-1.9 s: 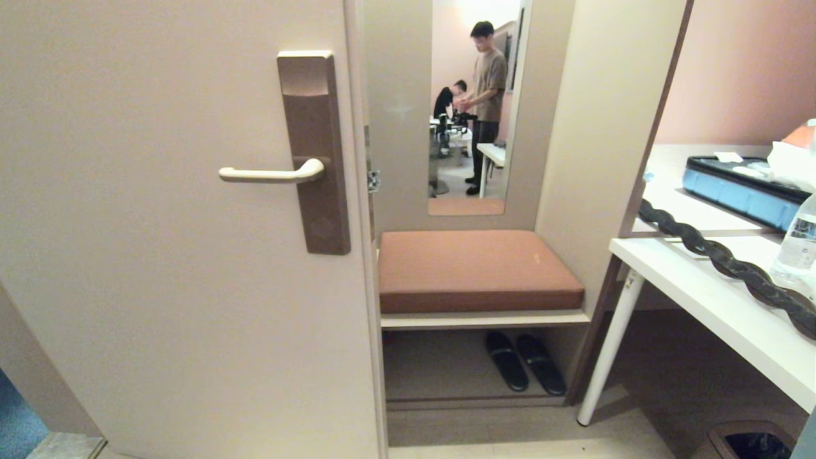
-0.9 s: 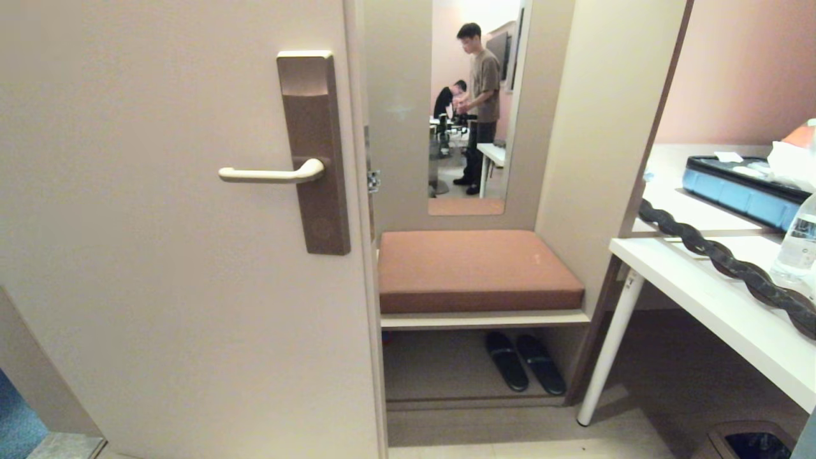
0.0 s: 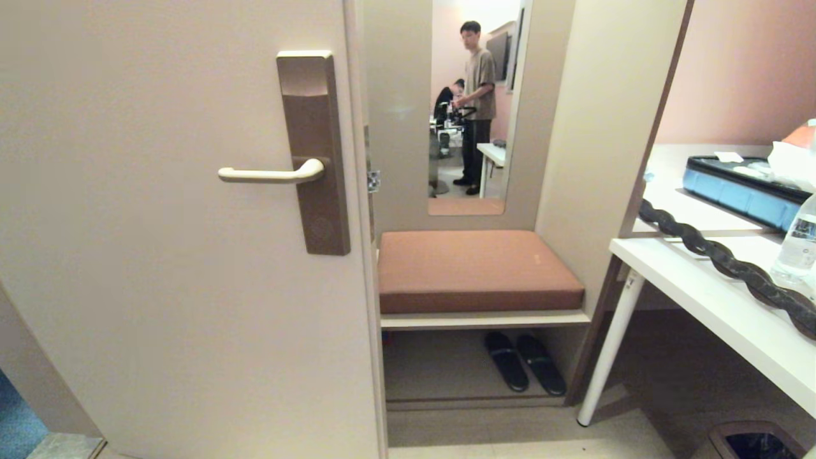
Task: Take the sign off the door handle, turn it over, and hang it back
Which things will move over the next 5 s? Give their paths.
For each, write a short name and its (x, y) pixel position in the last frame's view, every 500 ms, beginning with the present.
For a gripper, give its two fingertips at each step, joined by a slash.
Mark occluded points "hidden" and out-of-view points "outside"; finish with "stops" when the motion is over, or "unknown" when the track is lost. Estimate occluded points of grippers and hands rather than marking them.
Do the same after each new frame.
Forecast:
blue-grey do-not-disturb sign: hidden hidden hidden hidden (810, 270) (806, 264) (781, 260) (741, 255) (705, 237) (655, 240) (606, 242)
robot's left gripper: outside outside outside outside outside (99, 321)/(101, 321) (227, 295)/(227, 296) (285, 308)/(286, 309) (317, 301)/(318, 302) (329, 285)/(346, 299) (344, 274)/(376, 308)
robot's right gripper: outside outside outside outside outside outside (790, 225)/(791, 225) (739, 241)/(739, 240) (693, 222)/(693, 220) (630, 249)/(629, 247) (601, 252)/(600, 250)

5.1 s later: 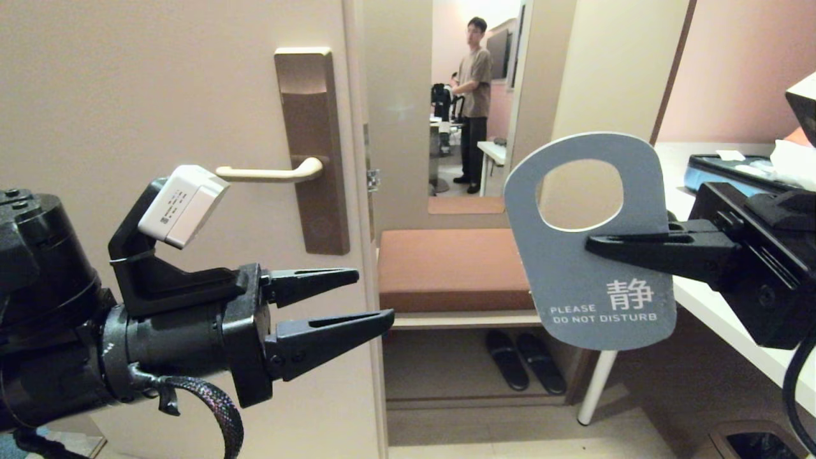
blue-grey do-not-disturb sign: (593, 242) (549, 226) (504, 209) (461, 194) (433, 197) (405, 199) (393, 202) (389, 205) (387, 211) (390, 224) (394, 236)
robot's left gripper: (352, 273)/(387, 311) (369, 262)/(412, 303) (387, 249)/(435, 286) (398, 248)/(448, 287) (401, 237)/(452, 274) (405, 236)/(456, 273) (404, 229)/(455, 264) (403, 240)/(453, 279) (416, 251)/(470, 300) (419, 260)/(472, 312) (418, 268)/(469, 322)
robot's right gripper: (587, 233)/(587, 232) (528, 214)/(528, 213) (491, 193)/(490, 192) (461, 181)/(461, 180) (433, 156)/(433, 156) (407, 168)/(407, 167) (386, 189)/(386, 188) (395, 173)/(395, 173) (386, 189)/(386, 189) (390, 210)/(390, 209) (392, 212)/(392, 211)

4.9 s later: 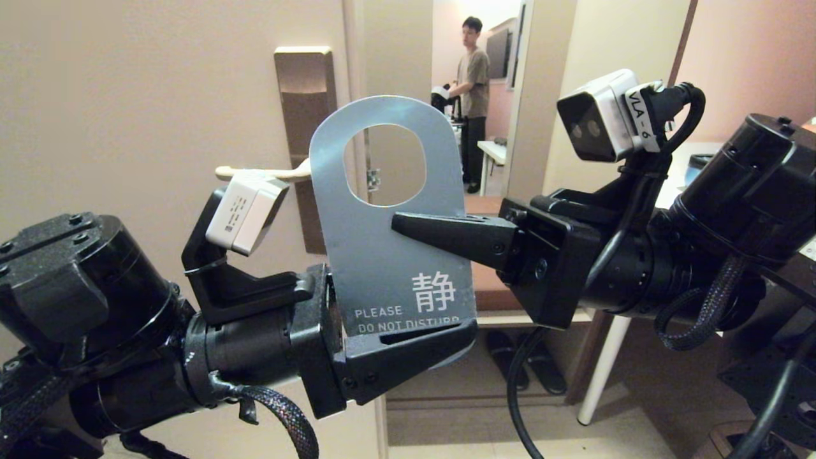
blue-grey do-not-disturb sign: (393, 233) (399, 244) (402, 254) (389, 269) (376, 283) (364, 288) (353, 283) stops
robot's left gripper: (417, 267)/(471, 322) (427, 277)/(452, 302) (460, 307)/(462, 309) (461, 312)/(463, 314) (445, 332)/(447, 334) (397, 323)/(399, 325) stops
robot's right gripper: (392, 211)/(392, 211) (392, 213)/(392, 212) (394, 217)/(394, 216) (395, 241)/(399, 230) (408, 293)/(421, 250) (517, 254)/(514, 217) (575, 266)/(572, 227) (588, 239)/(594, 229) (671, 274)/(672, 274) (728, 362)/(729, 362) (773, 439)/(774, 439)

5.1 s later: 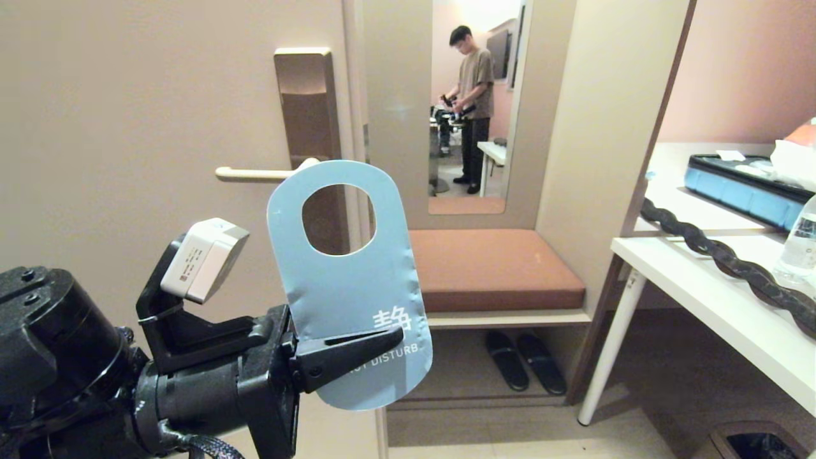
blue-grey do-not-disturb sign: (351, 284) (351, 285) (350, 284) (348, 283) (342, 277) (334, 268) (314, 246) (284, 231) (246, 218) (211, 216) (199, 221)
robot's left gripper: (395, 327)/(397, 329) (395, 328)/(396, 330) (395, 328)/(397, 330) (395, 326)/(396, 328) (393, 322)/(395, 324) (382, 310)/(383, 312) (360, 283)/(362, 284) (339, 268)/(341, 268) (285, 244)/(287, 245) (242, 240)/(244, 240) (230, 249)/(232, 249)
robot's right gripper: (774, 449)/(775, 449) outside outside outside outside outside stops

